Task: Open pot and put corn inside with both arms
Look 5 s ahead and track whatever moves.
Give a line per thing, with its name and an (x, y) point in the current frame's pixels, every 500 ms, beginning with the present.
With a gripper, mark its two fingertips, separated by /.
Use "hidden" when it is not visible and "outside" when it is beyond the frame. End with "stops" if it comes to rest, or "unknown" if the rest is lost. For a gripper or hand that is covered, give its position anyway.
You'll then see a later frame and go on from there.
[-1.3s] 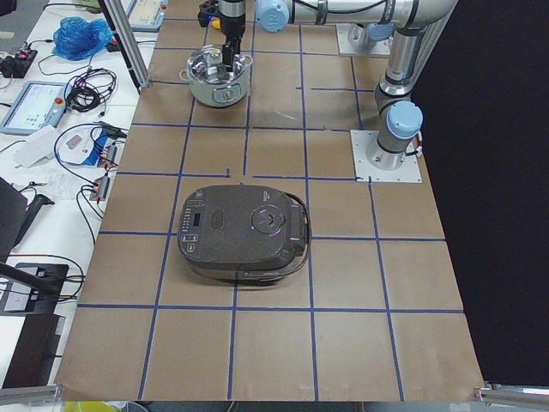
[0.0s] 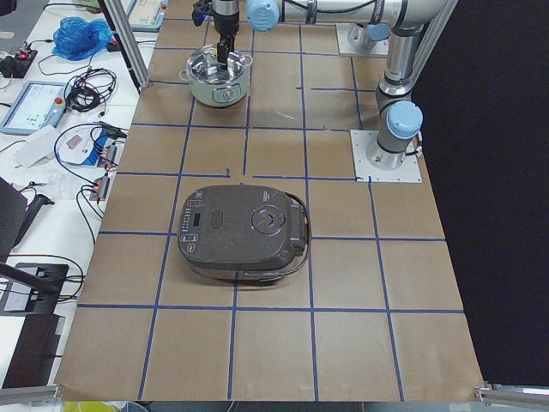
glass pot lid: (216, 64) (216, 64) (216, 64) (216, 64) (216, 61) (217, 56) (211, 69) (202, 90) (201, 108) (201, 125) (201, 143)
left gripper: (222, 69)/(228, 57) (215, 56)/(218, 45) (211, 54)/(213, 44) (211, 58)/(213, 51) (212, 57)/(213, 50) (213, 52)/(214, 45) (209, 64)/(208, 58) (201, 85)/(197, 79) (200, 104)/(196, 97) (199, 122)/(195, 115) (197, 140)/(194, 133)
right gripper: outside outside outside (223, 28)/(223, 21) (223, 25)/(223, 19) (222, 20)/(222, 14) outside outside outside outside (217, 71)/(217, 64)

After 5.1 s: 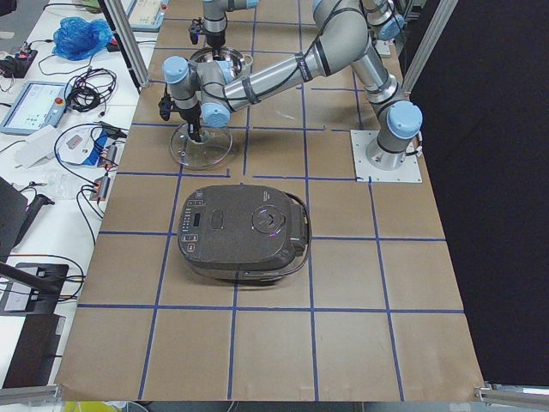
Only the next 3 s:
left gripper: (197, 142)/(194, 135) (206, 124)/(201, 115) (214, 106)/(208, 94) (229, 81)/(227, 69) (234, 71)/(234, 59) (230, 71)/(233, 59) (228, 71)/(232, 59)

